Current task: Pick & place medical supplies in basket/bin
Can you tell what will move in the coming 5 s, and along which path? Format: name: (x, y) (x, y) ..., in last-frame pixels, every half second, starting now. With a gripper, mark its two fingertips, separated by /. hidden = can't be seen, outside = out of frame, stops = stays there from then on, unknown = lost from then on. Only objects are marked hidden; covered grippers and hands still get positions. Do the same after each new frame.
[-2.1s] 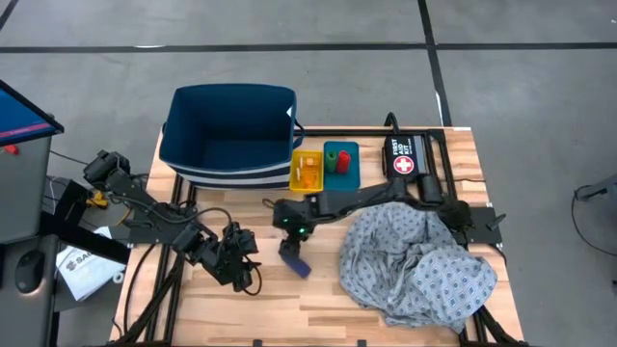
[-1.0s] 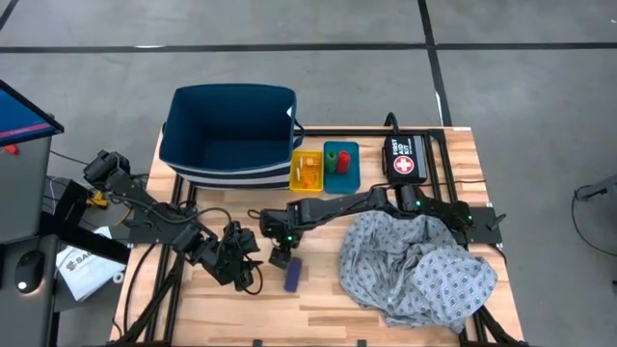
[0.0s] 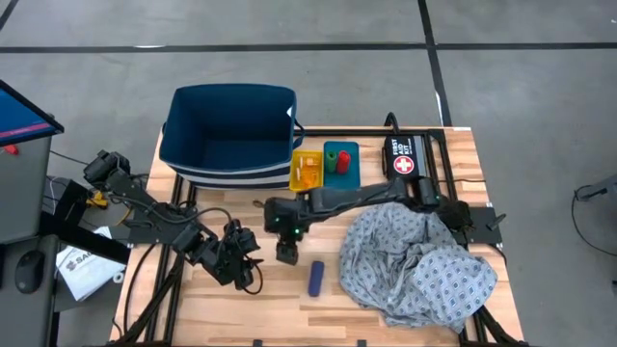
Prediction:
robot's left gripper: (260, 250)/(263, 261) (253, 256)/(255, 267) (253, 255)/(257, 265) (263, 249)/(268, 258) (270, 242)/(275, 251) (272, 237)/(277, 246) (272, 235)/(277, 243) (274, 229)/(279, 238) (270, 227)/(275, 237) stops
robot's right gripper: (277, 253)/(279, 242) (295, 243)/(290, 234) (317, 263)/(309, 257) (323, 275)/(312, 268) stops

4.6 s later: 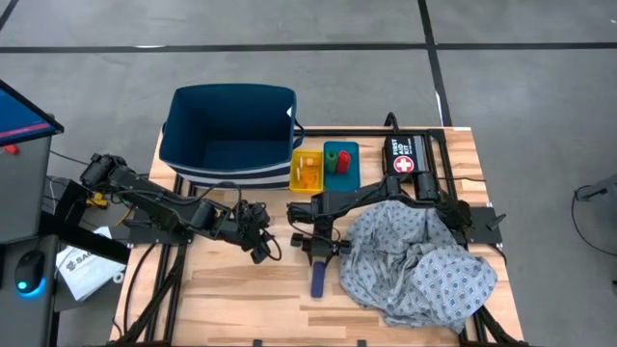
blue bandage roll: (318, 280) (319, 281) (318, 281) (318, 271) (320, 238) (329, 204) (338, 187) (344, 177) hidden hidden hidden
robot's left gripper: (269, 227)/(274, 236) (268, 227)/(272, 236) (268, 227)/(272, 236) (268, 226)/(272, 236) (263, 229)/(267, 238) (259, 226)/(263, 236) (258, 230)/(262, 240) (262, 232)/(265, 242) stops
robot's right gripper: (324, 268)/(311, 266) (325, 272)/(313, 270) (323, 272)/(314, 270) (320, 264)/(311, 262) (326, 232)/(318, 228) (340, 191)/(336, 183) (351, 173)/(351, 164) (356, 175)/(356, 168) (345, 163)/(343, 156) (348, 166)/(347, 160) (347, 168)/(346, 161)

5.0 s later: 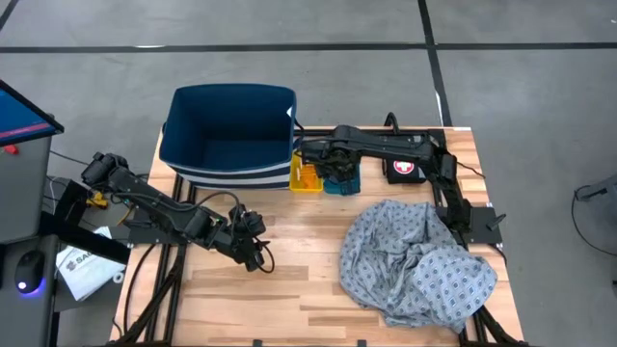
robot's left gripper: (266, 232)/(269, 242) (266, 232)/(270, 242) (268, 231)/(272, 242) (268, 231)/(272, 241) (268, 231)/(272, 242) (268, 232)/(272, 242) (269, 233)/(272, 244) (269, 232)/(272, 243) (268, 232)/(272, 243) (247, 248)/(249, 259) (239, 251)/(242, 262)
robot's right gripper: (347, 168)/(346, 161) (354, 171)/(352, 164) (361, 174)/(359, 168) (356, 172)/(353, 166) (357, 175)/(354, 170) (354, 175)/(349, 170) (356, 175)/(349, 165) (351, 177)/(344, 165) (325, 172)/(324, 157) (328, 195)/(333, 181) (337, 228)/(346, 214)

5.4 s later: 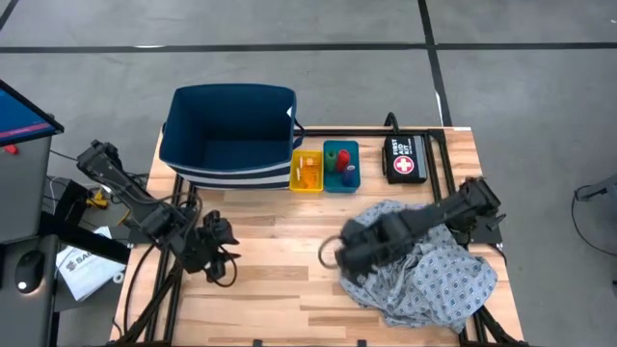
patterned gray hospital gown: (414, 265) (414, 265) (414, 265) (408, 265) (376, 262) (344, 258) (319, 255) (321, 255) (321, 255) (309, 253) (276, 228)
robot's left gripper: (239, 245)/(240, 256) (244, 240)/(245, 252) (252, 235)/(253, 247) (253, 238)/(254, 250) (253, 239)/(255, 249) (250, 248)/(252, 258) (263, 241)/(263, 257) (301, 243)/(299, 264) (299, 237)/(296, 246) (262, 252)/(262, 253) (240, 200)/(240, 200)
robot's right gripper: (355, 259)/(365, 245) (411, 284)/(423, 272) (426, 271)/(440, 260) (409, 275)/(421, 266) (376, 264)/(379, 261) (328, 246)/(328, 246) (302, 224)/(302, 224) (280, 228)/(280, 228) (268, 223)/(268, 221) (307, 210)/(307, 206) (339, 210)/(341, 205)

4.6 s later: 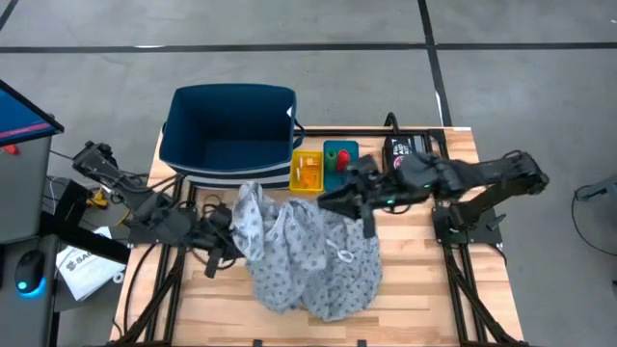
patterned gray hospital gown: (307, 253) (268, 222) (228, 189) (230, 179) (232, 169) (233, 159) (237, 164) (246, 179) (253, 195) stops
robot's left gripper: (258, 252)/(258, 252) (228, 185)/(228, 185) (205, 147)/(205, 147) (206, 94)/(207, 94) (197, 64)/(198, 65) (194, 58)/(205, 60) (199, 71)/(218, 74) (217, 92)/(233, 93) (216, 102)/(232, 103) (225, 151)/(237, 158) (221, 201)/(226, 216)
robot's right gripper: (317, 204)/(317, 200) (340, 212)/(342, 208) (344, 215)/(345, 211) (344, 215)/(345, 212) (343, 215)/(345, 211) (343, 215)/(345, 211) (343, 214)/(345, 211) (343, 214)/(345, 211) (343, 215)/(345, 212) (342, 215)/(344, 211) (343, 220)/(345, 216)

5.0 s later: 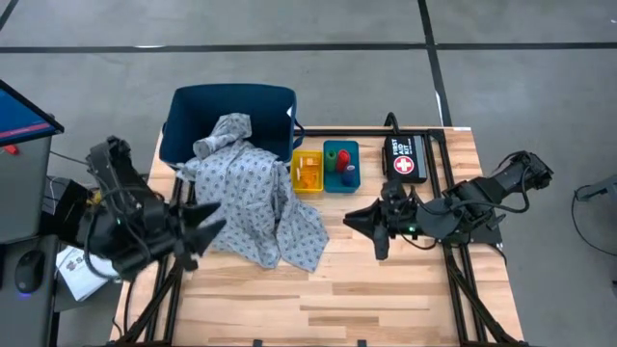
patterned gray hospital gown: (252, 196) (252, 196) (252, 196) (252, 196) (252, 196) (252, 196) (253, 192) (253, 192) (253, 186) (253, 180) (251, 170)
robot's left gripper: (221, 201)/(226, 216) (239, 226)/(251, 249) (303, 203)/(313, 229) (243, 264)/(258, 283) (227, 244)/(253, 249) (234, 233)/(257, 232) (242, 213)/(262, 211) (258, 214)/(258, 214) (276, 232)/(276, 232) (252, 136)/(252, 136) (228, 71)/(228, 71)
robot's right gripper: (343, 220)/(345, 216) (344, 223)/(345, 220) (344, 223)/(345, 219) (348, 224)/(350, 220) (353, 220)/(355, 216) (357, 224)/(358, 221) (357, 224)/(358, 221) (357, 223)/(358, 219) (357, 223)/(358, 219) (357, 222)/(358, 219) (355, 216)/(357, 212)

